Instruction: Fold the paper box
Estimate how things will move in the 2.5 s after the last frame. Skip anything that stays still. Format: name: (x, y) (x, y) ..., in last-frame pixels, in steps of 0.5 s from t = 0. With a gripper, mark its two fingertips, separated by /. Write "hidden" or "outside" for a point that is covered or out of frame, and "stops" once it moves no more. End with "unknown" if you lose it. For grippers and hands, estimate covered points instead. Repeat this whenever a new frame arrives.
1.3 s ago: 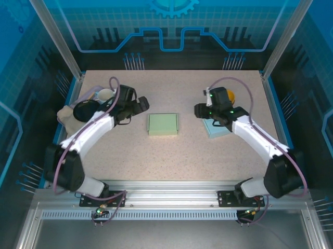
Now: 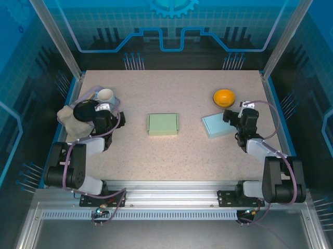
robot's left gripper: (102, 117)/(119, 114) (109, 116)/(126, 116) stops
robot's right gripper: (229, 111)/(247, 114) (224, 116)/(242, 117) (217, 118)/(235, 117) (217, 115)/(235, 113) stops

